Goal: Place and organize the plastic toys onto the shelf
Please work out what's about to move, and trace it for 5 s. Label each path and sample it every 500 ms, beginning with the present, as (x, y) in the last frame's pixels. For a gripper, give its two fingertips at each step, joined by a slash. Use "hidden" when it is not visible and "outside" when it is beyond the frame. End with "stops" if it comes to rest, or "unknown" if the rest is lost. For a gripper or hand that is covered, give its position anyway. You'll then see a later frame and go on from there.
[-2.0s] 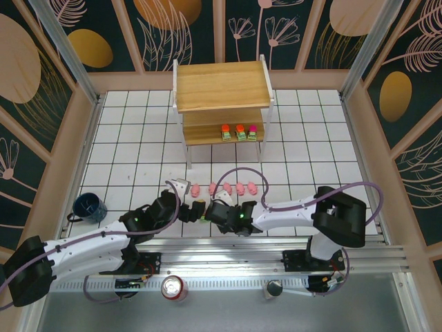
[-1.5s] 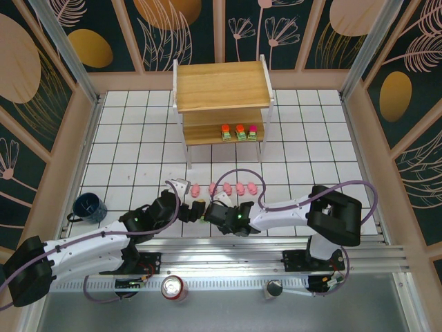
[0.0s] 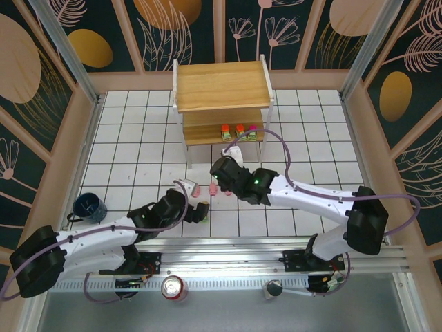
robot's left gripper: (185, 193)/(206, 203) (192, 188)/(212, 199) (193, 185)/(213, 197) (193, 185)/(213, 197) (193, 185)/(213, 197) (193, 185)/(213, 197) (193, 185)/(213, 197) (190, 183)/(211, 195) (183, 185)/(206, 194) (202, 199)/(219, 204) (197, 208)/(214, 210)
robot's right gripper: (225, 173)/(231, 172) (215, 155)/(222, 154) (211, 141)/(218, 140) (212, 136)/(218, 135) (213, 136)/(220, 136) (211, 136)/(220, 135) (210, 136)/(220, 136) (212, 139)/(222, 139) (219, 157)/(230, 156) (234, 170)/(244, 170) (239, 175)/(250, 175)

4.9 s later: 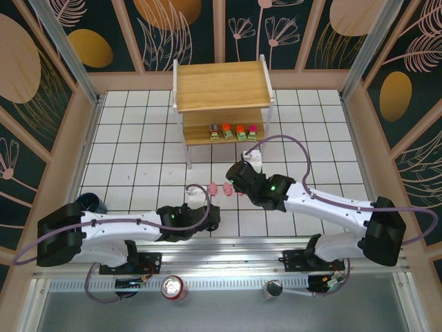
robot's left gripper: (198, 207)/(214, 209) (197, 211)/(211, 212) (197, 214)/(210, 213) (197, 217)/(209, 216) (197, 218)/(207, 217) (199, 217)/(206, 217) (204, 211)/(210, 211) (199, 184)/(206, 183) (193, 154)/(200, 154) (198, 141)/(205, 140) (196, 137)/(202, 136)
robot's right gripper: (239, 174)/(249, 174) (242, 178)/(252, 178) (244, 180)/(254, 179) (244, 180)/(254, 180) (244, 180)/(254, 180) (245, 180)/(254, 180) (245, 179)/(255, 179) (252, 176)/(262, 176) (254, 178)/(264, 178) (256, 179)/(266, 179) (258, 180)/(268, 181)

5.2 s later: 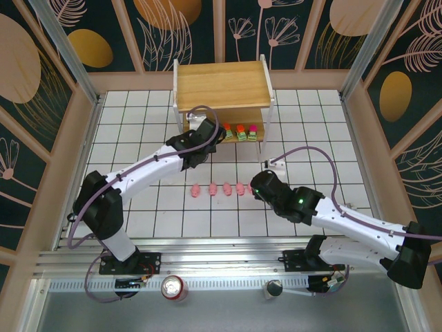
robot's left gripper: (196, 137)/(203, 137) (194, 136)/(203, 135) (194, 136)/(206, 135) (196, 137)/(210, 136) (202, 139)/(216, 139) (198, 155)/(212, 156) (184, 173)/(199, 176) (177, 180)/(194, 183) (174, 181)/(191, 183) stops
robot's right gripper: (258, 180)/(268, 181) (259, 181)/(269, 181) (259, 181)/(269, 181) (259, 181)/(269, 182) (257, 182)/(267, 182) (251, 183)/(264, 183) (249, 189)/(261, 187) (248, 190)/(261, 187) (250, 192)/(261, 190) (248, 189)/(258, 187) (251, 187)/(257, 186)

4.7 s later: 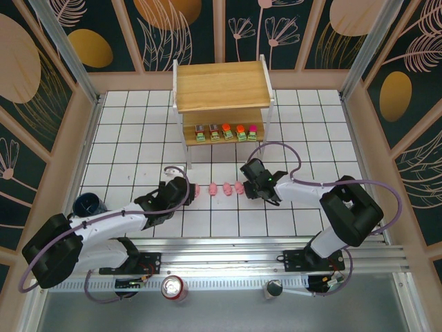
robot's right gripper: (250, 188)/(258, 187) (253, 184)/(259, 183) (250, 159)/(256, 158) (245, 130)/(252, 130) (250, 98)/(257, 98) (252, 90)/(259, 90) (251, 90)/(258, 90) (248, 91)/(258, 91) (242, 91)/(256, 90) (244, 87)/(260, 86) (239, 121)/(254, 119)

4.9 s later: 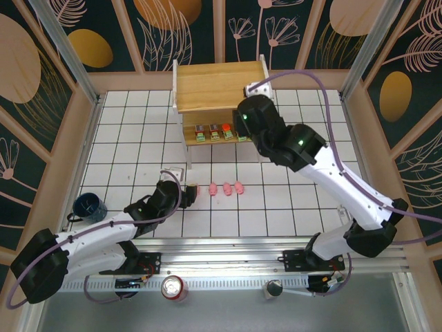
robot's right gripper: (240, 111)/(256, 109) (235, 162)/(248, 160) (236, 182)/(249, 179) (235, 186)/(247, 184) (235, 188)/(247, 185) (236, 189)/(247, 186) (237, 190)/(246, 187) (238, 189)/(244, 187) (241, 186)/(246, 185) (234, 162)/(240, 160) (233, 144)/(239, 143)

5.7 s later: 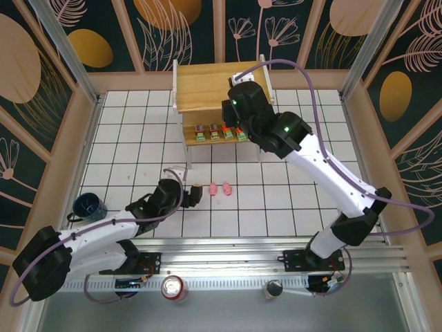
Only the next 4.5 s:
robot's right gripper: (228, 104)/(236, 103) (228, 89)/(235, 88) (231, 92)/(238, 91) (239, 91)/(246, 90) (241, 91)/(249, 90) (238, 92)/(248, 91) (237, 92)/(248, 90) (237, 92)/(248, 90) (236, 93)/(248, 91) (238, 90)/(251, 88)

